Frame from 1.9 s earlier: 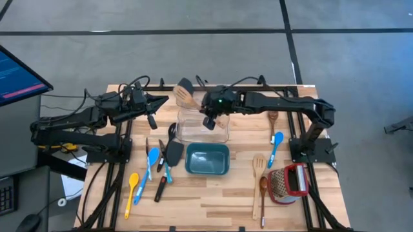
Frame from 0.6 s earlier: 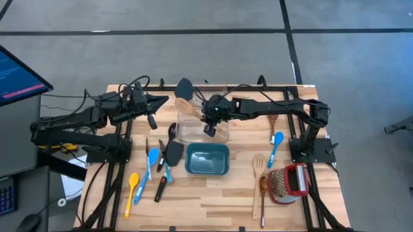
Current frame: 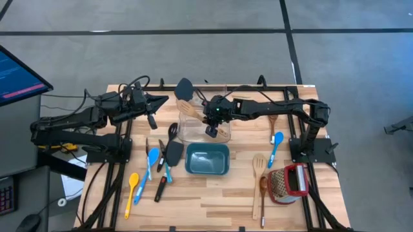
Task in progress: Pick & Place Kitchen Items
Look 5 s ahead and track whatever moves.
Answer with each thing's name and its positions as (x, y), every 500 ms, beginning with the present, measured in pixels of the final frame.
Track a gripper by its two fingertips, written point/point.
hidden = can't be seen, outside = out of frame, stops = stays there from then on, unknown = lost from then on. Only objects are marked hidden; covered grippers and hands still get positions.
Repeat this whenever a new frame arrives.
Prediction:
robot's right gripper: (202, 121)/(203, 119) (199, 125)/(199, 123) (199, 126)/(199, 124) (199, 129)/(201, 122) (200, 119)/(203, 110) (211, 105)/(214, 96) (237, 96)/(240, 92) (244, 95)/(245, 94) (247, 105)/(247, 105) (247, 102)/(247, 102) (262, 99)/(262, 99)

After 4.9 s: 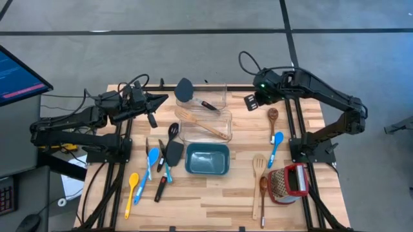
robot's right gripper: (256, 98)/(256, 98) (270, 105)/(270, 105) (265, 108)/(265, 108) (265, 108)/(265, 108) (262, 97)/(262, 97) (261, 97)/(261, 97) (270, 113)/(270, 113) (276, 119)/(276, 119) (275, 123)/(276, 123) (267, 127)/(274, 126) (268, 127)/(270, 127)

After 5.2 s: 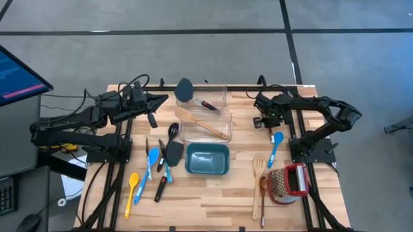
dark wooden spoon: (270, 124) (269, 124) (269, 124) (264, 116) (257, 106) (247, 94) (231, 87) (217, 99) (207, 114) (200, 128) (204, 128)
robot's right gripper: (268, 127)/(269, 127) (268, 127)/(268, 126) (267, 127)/(268, 126) (264, 123)/(265, 122) (257, 112)/(258, 112) (245, 96)/(246, 96) (230, 92)/(231, 91) (214, 102)/(215, 101) (202, 115)/(202, 114) (202, 131)/(202, 130) (208, 130)/(208, 129)

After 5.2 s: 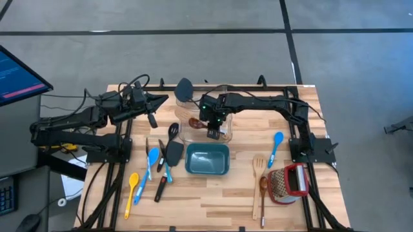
dark wooden spoon: (206, 127) (206, 131) (206, 134) stops
robot's right gripper: (208, 129)/(208, 128) (209, 135)/(209, 134) (209, 135)/(209, 133) (208, 130)/(208, 128) (205, 116)/(205, 116) (216, 109)/(216, 109) (227, 102)/(227, 102) (235, 102)/(235, 102) (253, 109)/(253, 109) (273, 120)/(273, 120) (274, 133)/(274, 133)

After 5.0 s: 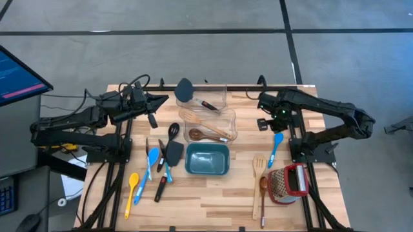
blue silicone spoon: (276, 148) (276, 148) (276, 148) (276, 148) (276, 148) (275, 148) (275, 148) (273, 148) (273, 146) (270, 136) (265, 119)
robot's right gripper: (274, 133)/(274, 133) (277, 145)/(277, 145) (275, 146)/(278, 146) (270, 146)/(277, 146) (269, 147)/(273, 148) (271, 151)/(278, 152) (271, 152)/(276, 153) (273, 151)/(274, 152) (273, 149)/(274, 149) (268, 141)/(270, 141) (263, 122)/(264, 122)

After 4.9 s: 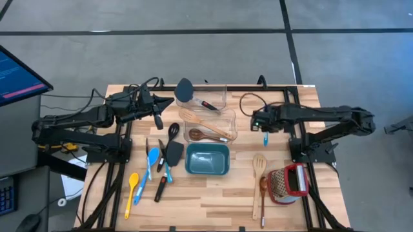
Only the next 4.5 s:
blue silicone spoon: (267, 124) (258, 98) (248, 81) (225, 84) (211, 97) (206, 115) (209, 123) (210, 127) (212, 132) (212, 135)
robot's right gripper: (265, 127)/(266, 127) (258, 102)/(259, 102) (245, 87)/(246, 87) (223, 91)/(223, 91) (211, 103)/(212, 102) (210, 119)/(210, 118) (212, 127)/(213, 126) (213, 129)/(213, 128) (218, 136)/(218, 135) (216, 137)/(216, 132)

